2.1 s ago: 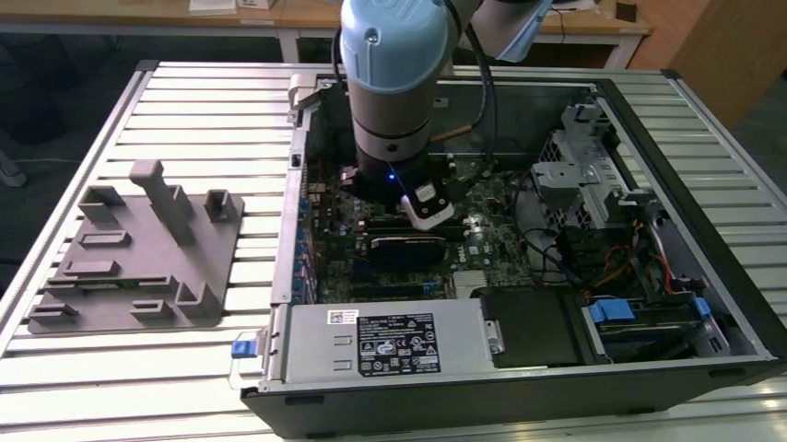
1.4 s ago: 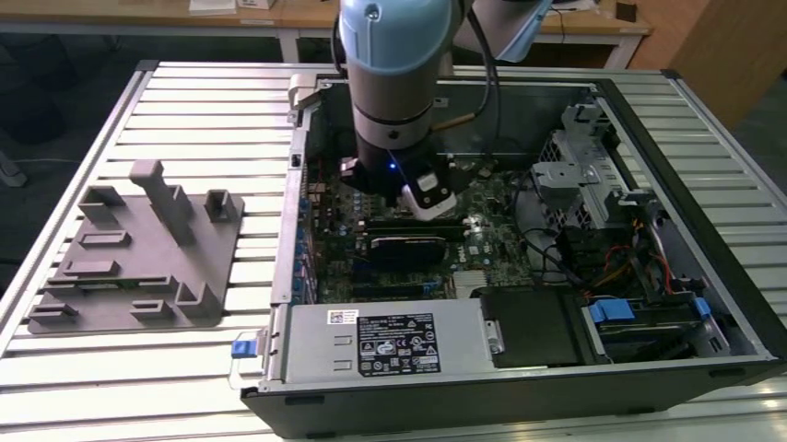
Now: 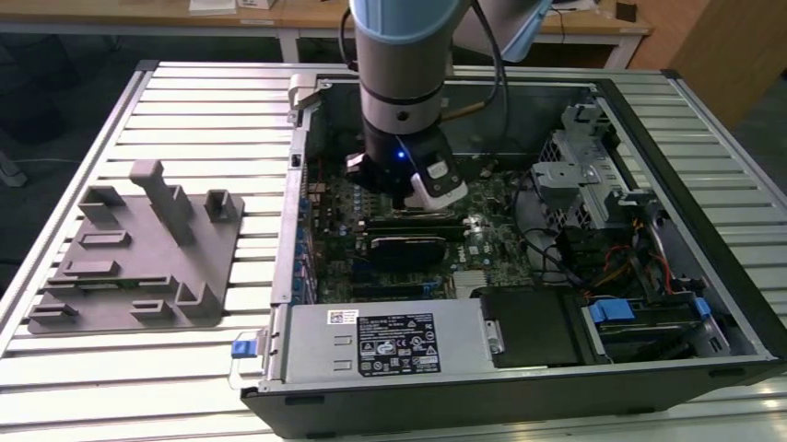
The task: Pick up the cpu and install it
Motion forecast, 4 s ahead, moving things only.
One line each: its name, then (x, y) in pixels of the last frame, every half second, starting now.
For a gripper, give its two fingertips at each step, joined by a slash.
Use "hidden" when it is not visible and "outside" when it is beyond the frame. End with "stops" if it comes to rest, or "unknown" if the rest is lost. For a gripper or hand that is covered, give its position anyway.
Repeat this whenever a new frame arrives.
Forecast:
gripper: (399, 204)/(399, 204) (407, 205)/(406, 205) (411, 202)/(411, 202) (415, 199)/(415, 199) (419, 196)/(419, 196) (423, 192)/(422, 192) stops

